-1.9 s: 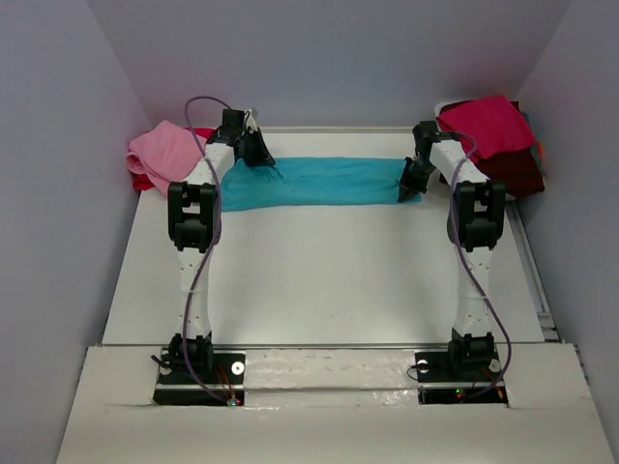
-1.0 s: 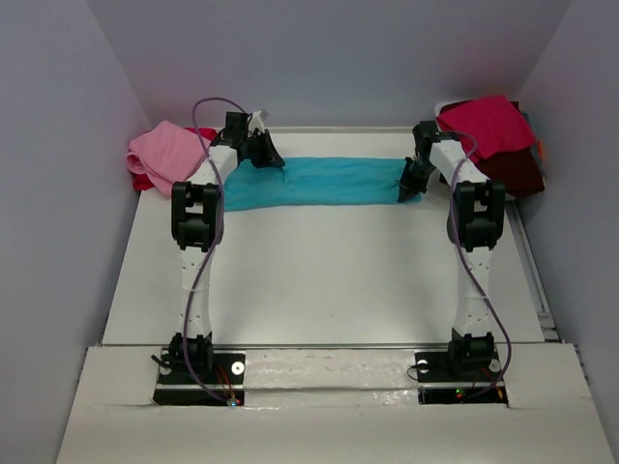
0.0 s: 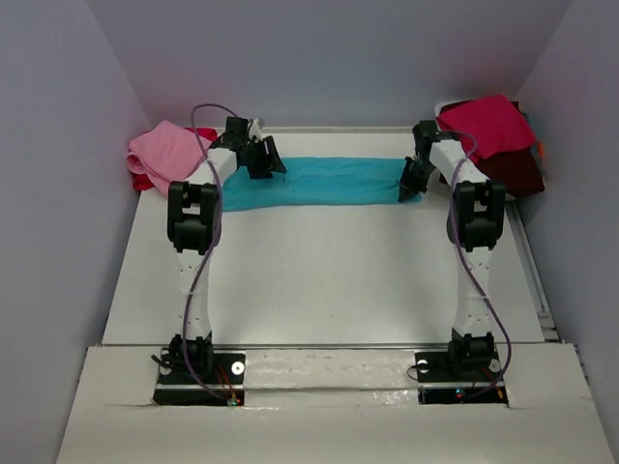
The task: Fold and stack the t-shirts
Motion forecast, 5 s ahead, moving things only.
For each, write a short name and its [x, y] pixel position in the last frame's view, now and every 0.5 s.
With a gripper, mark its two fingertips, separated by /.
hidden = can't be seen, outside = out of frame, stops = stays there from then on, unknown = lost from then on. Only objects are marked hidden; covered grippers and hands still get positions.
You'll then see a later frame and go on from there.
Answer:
turquoise t-shirt: [315, 182] [315, 182] [315, 182] [316, 182] [318, 182] [320, 190] [325, 201] [334, 204] stops
left gripper: [287, 172]/[273, 178] [262, 157]/[245, 163] [255, 184]/[238, 191] [251, 192]/[235, 199] [251, 189]/[235, 195] [253, 183]/[236, 188] [259, 181]/[241, 184] [271, 183]/[254, 182] [271, 184]/[254, 183] [271, 186]/[252, 185] [280, 180]/[256, 182]
right gripper: [399, 201]/[403, 201] [399, 190]/[404, 191] [398, 184]/[405, 187] [398, 187]/[407, 190] [401, 197]/[409, 201] [392, 224]/[401, 227] [375, 258]/[383, 258] [366, 276]/[374, 275] [369, 241]/[378, 240] [387, 232]/[397, 232] [396, 237]/[406, 237]

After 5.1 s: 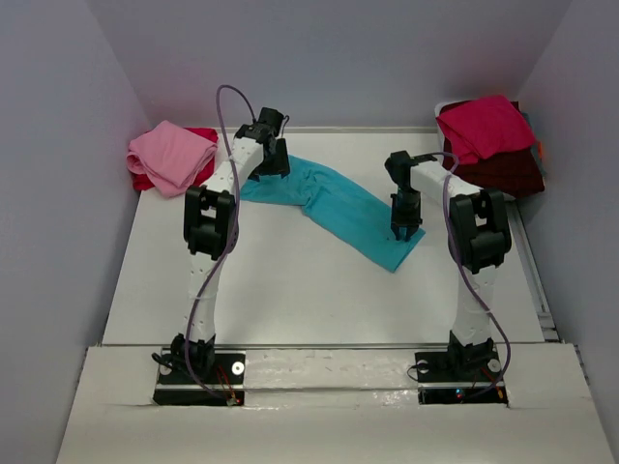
turquoise t-shirt: [331, 204] [330, 203] [328, 210] [327, 218] [317, 230] [305, 238] [311, 240] [317, 242] [334, 250] [343, 256] [343, 256]
left gripper: [283, 178]/[258, 181] [279, 181]/[257, 187] [278, 181]/[256, 185] [277, 181]/[256, 184] [268, 179]/[252, 177] [274, 180]/[260, 178] [283, 181]/[270, 178] [292, 181]/[280, 179] [313, 184]/[298, 180] [332, 182]/[314, 184] [326, 183]/[306, 179]
right gripper: [398, 240]/[407, 241] [399, 239]/[409, 240] [392, 254]/[402, 254] [385, 269]/[395, 268] [370, 286]/[378, 285] [352, 298]/[362, 295] [350, 289]/[360, 286] [348, 280]/[359, 276] [351, 271]/[361, 268] [355, 265]/[366, 262] [359, 244]/[371, 242]

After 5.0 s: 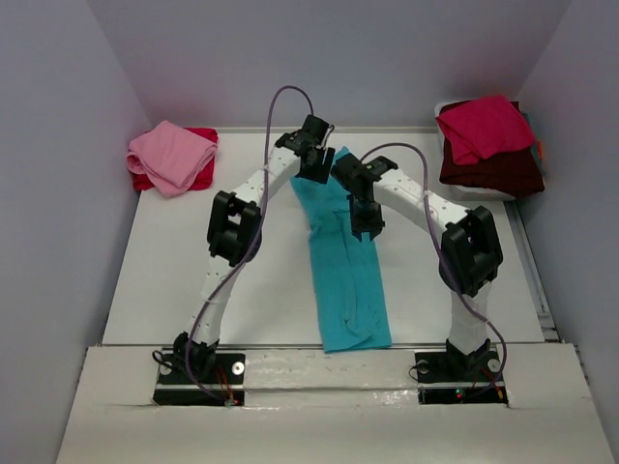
turquoise t-shirt: [343, 256] [343, 256] [343, 256] [343, 256] [343, 256] [343, 256] [341, 255] [341, 245] [339, 237] stops
left gripper: [325, 184]/[305, 179] [314, 183]/[287, 180] [315, 188]/[288, 188] [311, 194]/[288, 193] [305, 197]/[287, 197] [300, 193]/[282, 192] [299, 190]/[279, 186] [304, 181]/[286, 176] [301, 171]/[283, 169] [309, 200]/[288, 201] [322, 240]/[296, 244]
right gripper: [360, 242]/[371, 240] [356, 200]/[366, 201] [350, 191]/[359, 192] [349, 196]/[357, 197] [348, 199]/[356, 200] [348, 200]/[356, 201] [347, 201]/[355, 202] [350, 189]/[360, 192] [357, 180]/[368, 183] [363, 206]/[374, 210] [369, 242]/[379, 247]

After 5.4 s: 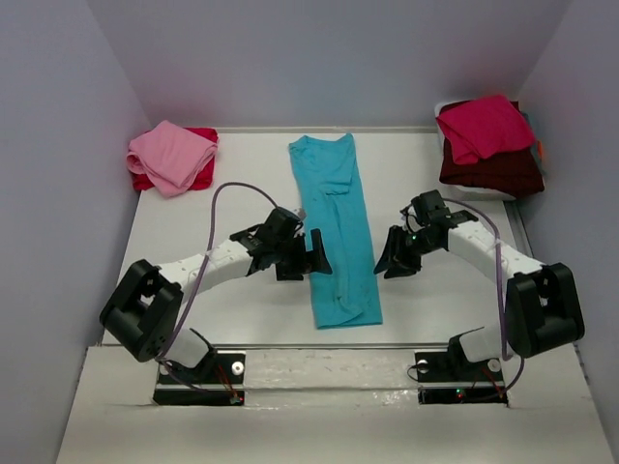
left gripper: [332, 273]/[303, 279] [326, 284]/[298, 293] [326, 286]/[298, 294] [325, 288]/[298, 295] [325, 289]/[298, 296] [325, 289]/[298, 297] [325, 290]/[298, 298] [326, 294]/[299, 301] [324, 306]/[299, 313] [326, 319]/[303, 327] [331, 319]/[310, 327]
right gripper: [374, 273]/[384, 277] [364, 312]/[374, 315] [355, 311]/[364, 315] [352, 310]/[361, 314] [355, 311]/[363, 313] [356, 312]/[361, 314] [353, 314]/[356, 316] [350, 317]/[359, 320] [354, 320]/[371, 326] [362, 326]/[379, 334] [367, 323]/[385, 334]

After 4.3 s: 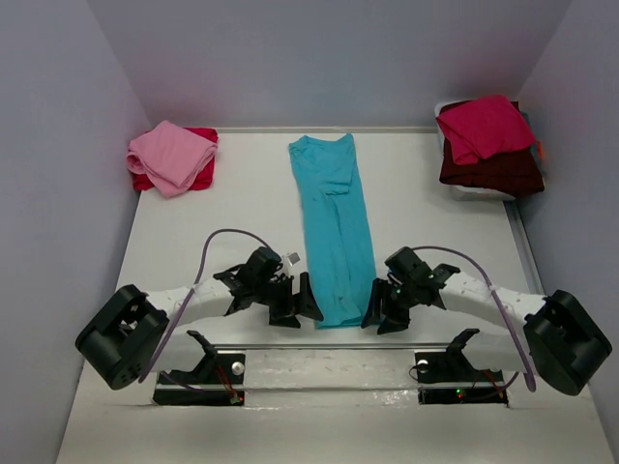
left gripper: [323, 319]/[300, 327] [330, 319]/[308, 327] [332, 318]/[311, 327] [333, 320]/[313, 329] [334, 321]/[317, 332] [334, 321]/[317, 332] [335, 319]/[318, 330] [336, 318]/[318, 329] [335, 314]/[317, 324] [333, 313]/[316, 323] [335, 318]/[321, 324]
right gripper: [362, 327]/[377, 334] [364, 325]/[381, 335] [371, 320]/[391, 332] [365, 314]/[382, 326] [361, 310]/[379, 323] [354, 309]/[372, 320] [356, 312]/[372, 321] [353, 313]/[368, 323] [355, 317]/[364, 323] stops

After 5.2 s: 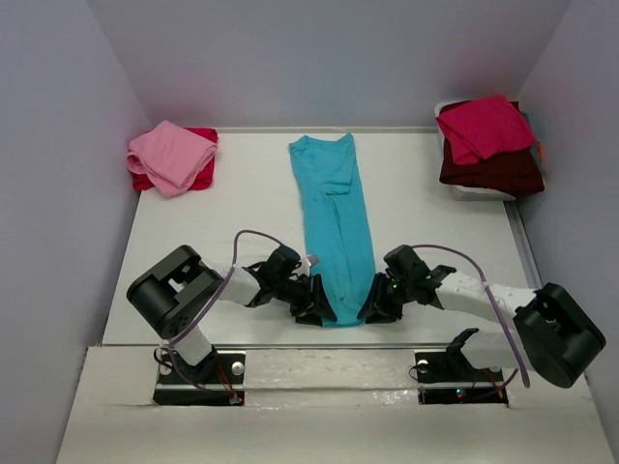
turquoise t-shirt: [338, 236] [338, 236] [337, 235] [336, 235] [335, 235] [334, 237] [332, 241] [330, 250] [329, 243] [327, 231] [326, 225]
left gripper: [337, 321]/[323, 325] [331, 323]/[321, 325] [328, 324]/[319, 325] [326, 324]/[317, 325] [324, 324]/[315, 325] [323, 329]/[315, 329] [323, 339]/[316, 339] [319, 352]/[313, 352] [319, 335]/[314, 335] [316, 298]/[311, 299] [313, 275]/[308, 277]
right gripper: [357, 318]/[366, 323] [357, 317]/[368, 323] [358, 317]/[369, 324] [359, 317]/[371, 324] [363, 319]/[373, 324] [366, 323]/[373, 324] [368, 325]/[374, 326] [368, 331]/[373, 332] [365, 316]/[370, 317] [357, 296]/[362, 297] [353, 272]/[358, 273]

